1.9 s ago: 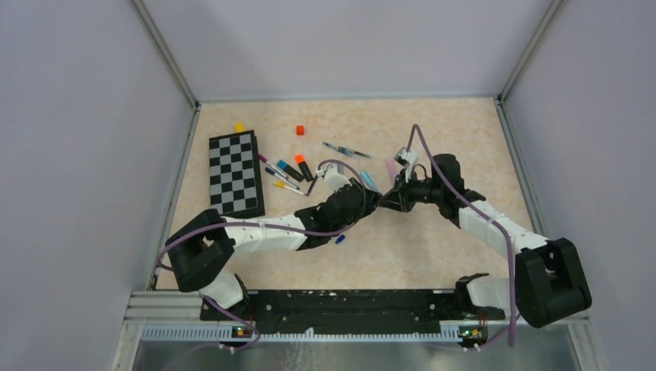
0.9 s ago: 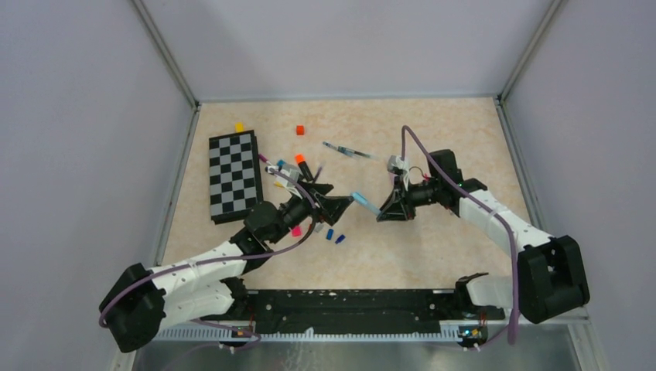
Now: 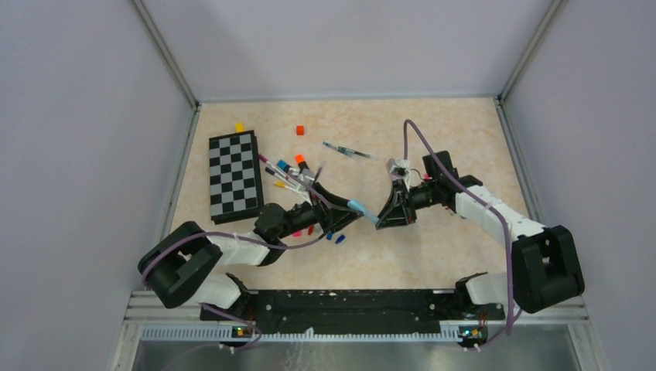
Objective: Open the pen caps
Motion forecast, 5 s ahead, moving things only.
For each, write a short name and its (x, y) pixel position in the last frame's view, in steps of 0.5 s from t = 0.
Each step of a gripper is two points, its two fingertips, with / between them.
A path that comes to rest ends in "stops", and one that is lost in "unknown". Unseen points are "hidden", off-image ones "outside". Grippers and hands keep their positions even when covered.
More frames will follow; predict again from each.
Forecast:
light blue highlighter body: (369, 216) (370, 216) (368, 216) (368, 217) (370, 218) (374, 217) (376, 218) (393, 213) (442, 194) (469, 189) (467, 196)
light blue highlighter cap: (355, 206) (356, 205) (354, 206) (354, 206) (358, 207) (363, 205) (340, 180) (312, 152) hidden hidden hidden
robot's left gripper: (359, 204)/(363, 212) (364, 207)/(365, 211) (364, 207)/(366, 213) (364, 206)/(365, 209) (367, 206)/(368, 208) (374, 205)/(375, 207) (339, 165)/(341, 167) (333, 165)/(335, 168) (362, 235)/(364, 238) (359, 241)/(362, 244) (359, 243)/(362, 246)
robot's right gripper: (375, 225)/(374, 223) (374, 226)/(374, 224) (374, 226)/(373, 224) (374, 227)/(373, 226) (374, 230)/(372, 220) (372, 227)/(371, 221) (371, 227)/(371, 225) (390, 206)/(391, 205) (461, 181)/(463, 181) (469, 198)/(472, 198) (466, 201)/(474, 200)

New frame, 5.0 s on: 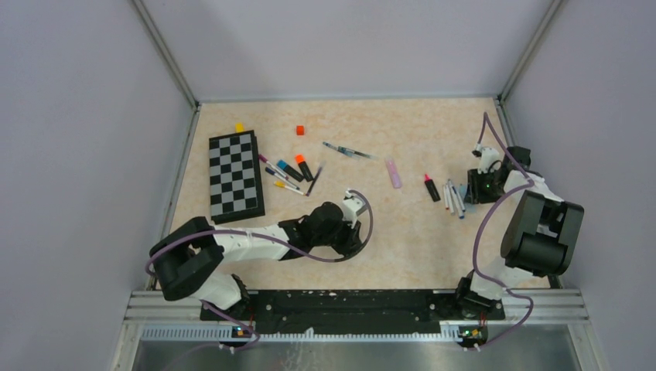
thin dark purple pen: (315, 180) (315, 180) (315, 180) (315, 180) hidden (315, 180) (315, 180) (315, 180) (315, 180) (318, 182) (346, 187)
small clear pen cap: (322, 166) (322, 166) (322, 166) (322, 166) hidden hidden hidden hidden hidden hidden (354, 166)
robot's left gripper: (359, 243)/(362, 246) (361, 238)/(364, 240) (353, 233)/(359, 237) (344, 211)/(364, 223) (314, 182)/(340, 189) (307, 184)/(330, 190) (311, 180)/(321, 183) (311, 184)/(315, 185) (313, 187)/(314, 187) (319, 192)/(319, 192) (344, 197)/(344, 197)
robot's right gripper: (466, 201)/(474, 200) (463, 189)/(472, 188) (460, 185)/(469, 182) (457, 181)/(465, 178) (449, 184)/(457, 180) (448, 184)/(456, 180) (448, 184)/(456, 180) (448, 184)/(456, 180) (448, 184)/(456, 180) (446, 184)/(454, 180) (420, 189)/(426, 182)

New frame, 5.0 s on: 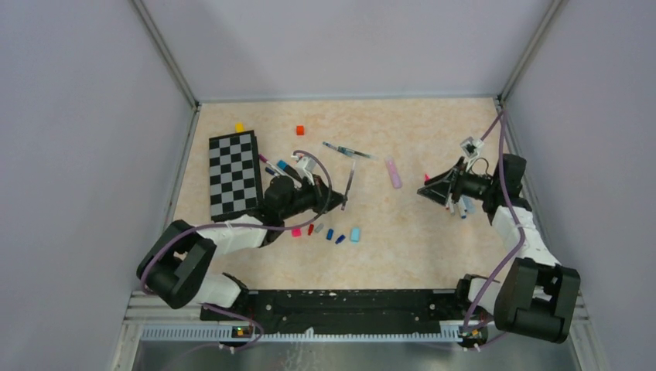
thin dark purple pen: (348, 188) (367, 189) (383, 190) (390, 192) (390, 198) (390, 209) (390, 213) stops
small clear pen cap: (354, 166) (369, 166) (383, 166) (391, 170) (386, 175) (385, 188) (384, 193) (382, 195) hidden hidden hidden
robot's left gripper: (346, 197)/(346, 197) (369, 199)/(369, 199) (383, 200)/(383, 200) (391, 202)/(391, 202) (370, 196)/(389, 212) (363, 193)/(379, 210) (374, 182)/(386, 180) (369, 185)/(381, 181) (370, 189)/(384, 184) (377, 193)/(387, 190) (379, 192)/(382, 191)
robot's right gripper: (418, 189)/(424, 182) (399, 187)/(403, 185) (387, 190)/(391, 189) (384, 193)/(385, 193) (383, 199)/(384, 198) (385, 214)/(384, 214) (384, 218)/(384, 218) stops

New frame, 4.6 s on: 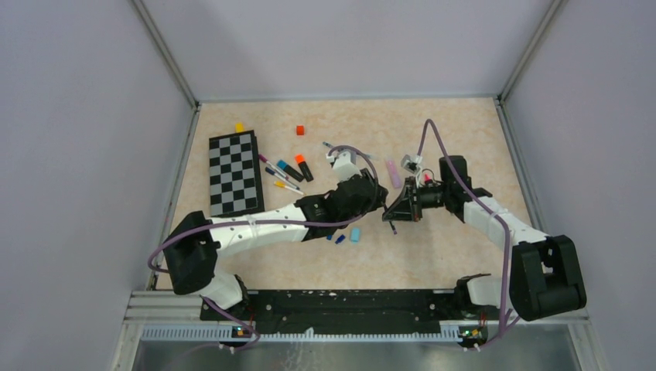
thin dark purple pen: (388, 214) (387, 215) (396, 209) (412, 199) (435, 189) (460, 191) (482, 194) (480, 196) (478, 198) stops
robot's left gripper: (378, 193)/(386, 191) (380, 192)/(381, 191) (368, 187)/(368, 187) (312, 140)/(312, 140) (363, 201)/(363, 201) (381, 231)/(381, 231) (380, 232)/(381, 232) (378, 236)/(378, 236) (376, 235)/(378, 237) (373, 232)/(379, 237) (345, 202)/(370, 217)
robot's right gripper: (382, 216)/(382, 216) (381, 218)/(381, 218) (376, 214)/(376, 214) (379, 221)/(379, 220) (436, 187)/(437, 186) (477, 193)/(478, 193) (480, 195)/(480, 194) (476, 200)/(478, 199) (474, 200)/(478, 199) (479, 188)/(484, 187) (464, 173)/(470, 171)

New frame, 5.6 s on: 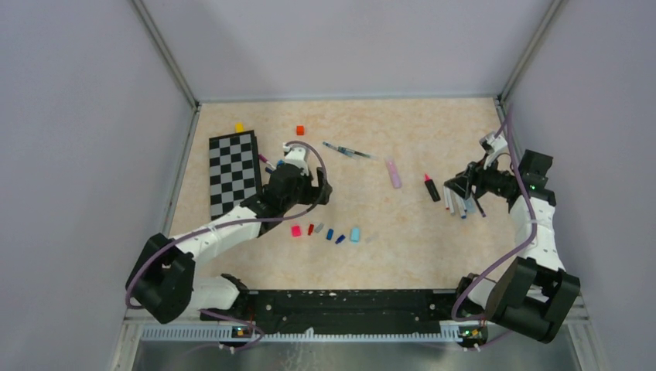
black highlighter with orange cap: hidden (303, 167) (303, 167) (303, 167) (303, 167) (305, 168) (320, 169) (339, 172) (361, 180) (375, 187) (374, 190)
robot's left gripper: (305, 186)/(330, 188) (298, 165)/(324, 161) (293, 166)/(319, 163) (293, 162)/(315, 159) (297, 165)/(311, 162) (302, 169)/(311, 167) (310, 171)/(315, 170) (341, 176)/(345, 176) (374, 186)/(378, 184) (376, 189)/(380, 187) (378, 189)/(383, 188)
robot's right gripper: (446, 182)/(456, 176) (446, 181)/(456, 175) (445, 181)/(455, 175) (445, 181)/(454, 175) (444, 182)/(454, 175) (444, 182)/(454, 176) (439, 183)/(449, 176) (401, 202)/(407, 191) (382, 203)/(388, 192) (376, 202)/(382, 196) (378, 199)/(379, 198)

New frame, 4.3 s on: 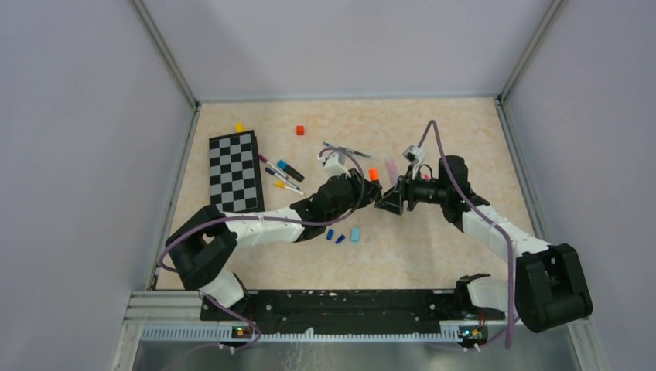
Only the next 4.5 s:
black highlighter with orange cap: (375, 185) (374, 189) (374, 193) (373, 197) (373, 206) (373, 215) (374, 216) (377, 218) (378, 215) (377, 208)
robot's left gripper: (375, 188)/(380, 186) (378, 190)/(383, 188) (366, 188)/(386, 188) (352, 181)/(373, 194) (348, 198)/(365, 216) (358, 199)/(372, 217) (367, 206)/(373, 216) (374, 210)/(375, 212) (379, 211)/(380, 213) (374, 201)/(375, 203)
robot's right gripper: (375, 203)/(383, 195) (378, 199)/(378, 199) (377, 200)/(377, 199) (376, 212)/(376, 211) (379, 222)/(379, 221) (379, 225)/(379, 224) (379, 226)/(379, 225) (380, 228)/(379, 227) (377, 227)/(376, 219) (374, 219)/(374, 218)

